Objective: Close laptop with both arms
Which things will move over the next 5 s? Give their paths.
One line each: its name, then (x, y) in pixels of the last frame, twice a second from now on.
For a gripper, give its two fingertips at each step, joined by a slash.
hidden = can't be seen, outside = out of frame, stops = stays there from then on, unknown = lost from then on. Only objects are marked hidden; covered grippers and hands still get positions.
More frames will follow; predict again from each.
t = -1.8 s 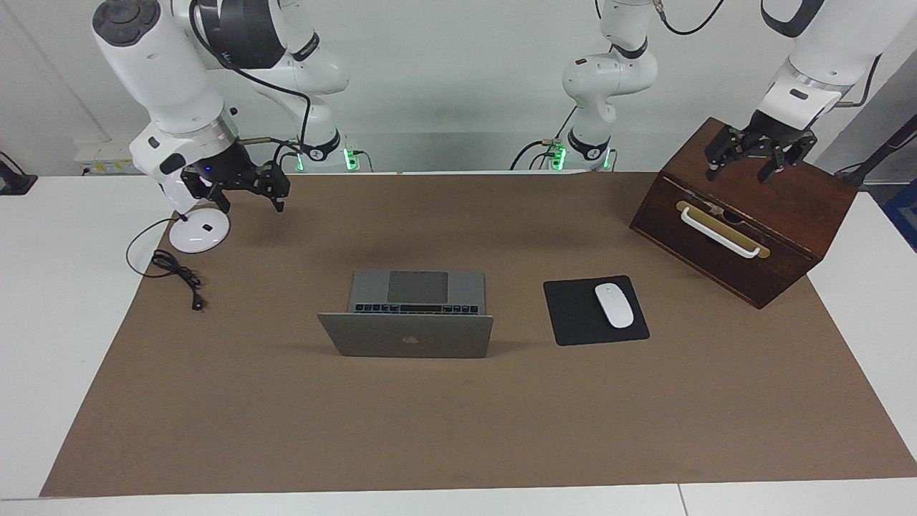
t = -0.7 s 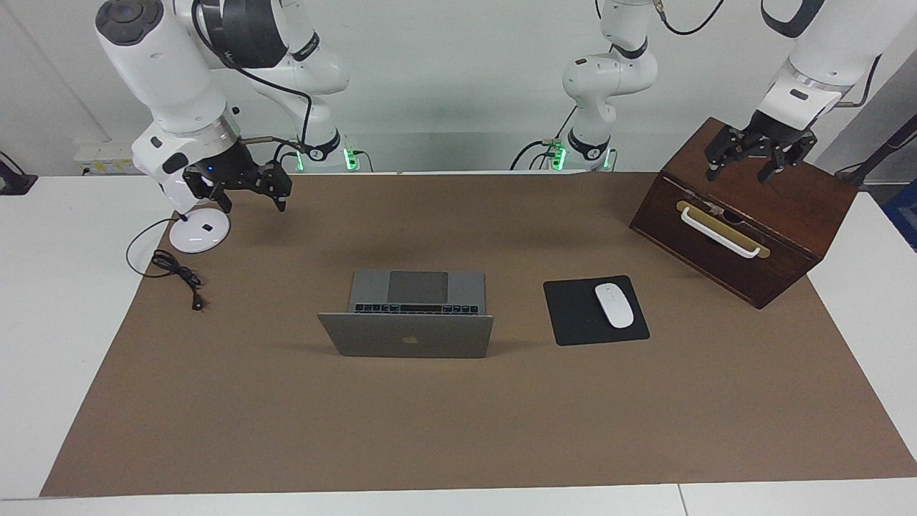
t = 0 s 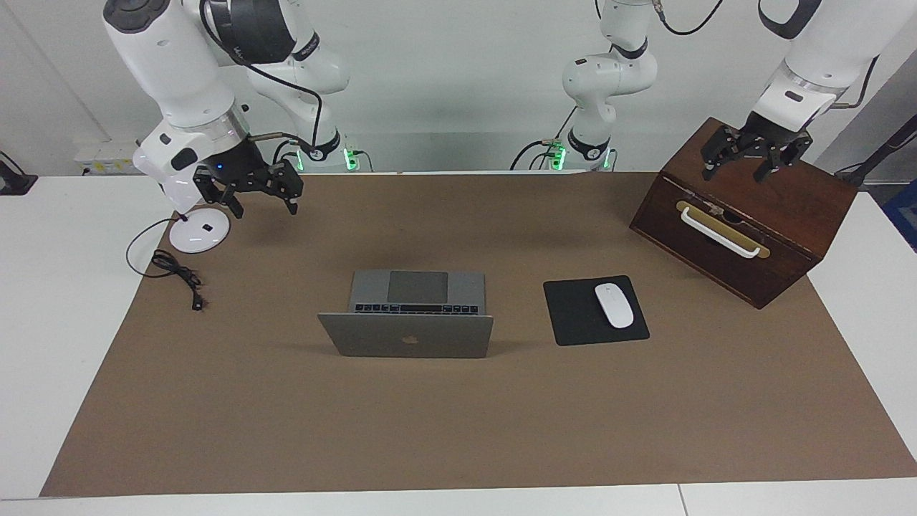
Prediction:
robot's left gripper: (711, 180)/(752, 180) (731, 191)/(732, 191) (721, 193)/(721, 193) (683, 212)/(684, 212) (618, 231)/(618, 231) (558, 236)/(558, 236) (502, 249)/(503, 249) (482, 257)/(482, 257) (476, 263)/(476, 264) (473, 276)/(474, 276) (474, 284)/(474, 284)
robot's right gripper: (242, 212)/(292, 208) (251, 211)/(303, 201) (267, 215)/(300, 208) (282, 225)/(282, 225) (286, 242)/(286, 242) (307, 291)/(308, 291) (318, 309)/(318, 309) (333, 329)/(334, 329) (345, 337)/(345, 337) (361, 345)/(362, 345) (377, 341)/(378, 341)

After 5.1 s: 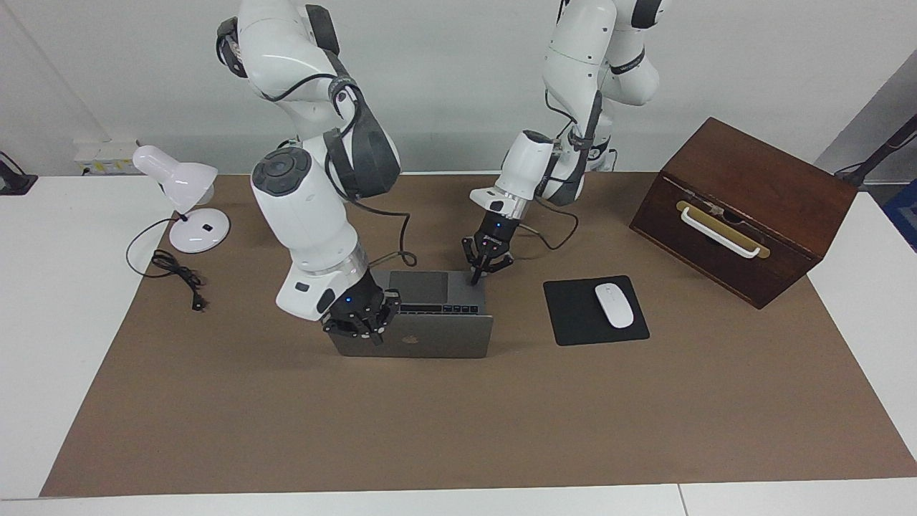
robot's right gripper: (377, 341)/(377, 341) (379, 338)/(380, 338) (390, 321)/(390, 320) (394, 307)/(394, 306) (392, 298)/(392, 298) stops

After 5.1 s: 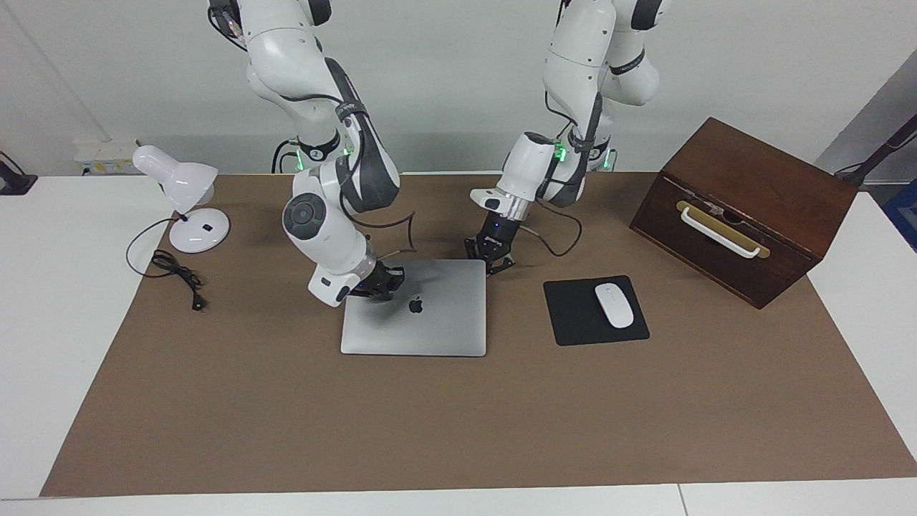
robot's left gripper: (476, 286)/(476, 286) (476, 286)/(476, 287) (476, 287)/(477, 287) (483, 283)/(483, 284) (496, 255)/(496, 255) (538, 210)/(538, 211) (571, 182)/(598, 191) (644, 169)/(686, 175) (688, 161)/(733, 163) (703, 181)/(749, 183) (712, 176)/(759, 177)
robot's right gripper: (388, 297)/(389, 297) (389, 291)/(389, 291) (377, 279)/(379, 278) (337, 261)/(375, 250) (287, 240)/(336, 231) (261, 215)/(311, 208) (250, 216)/(300, 210) (232, 224)/(283, 221) (221, 227)/(272, 224) (216, 227)/(268, 225) (213, 228)/(265, 226)

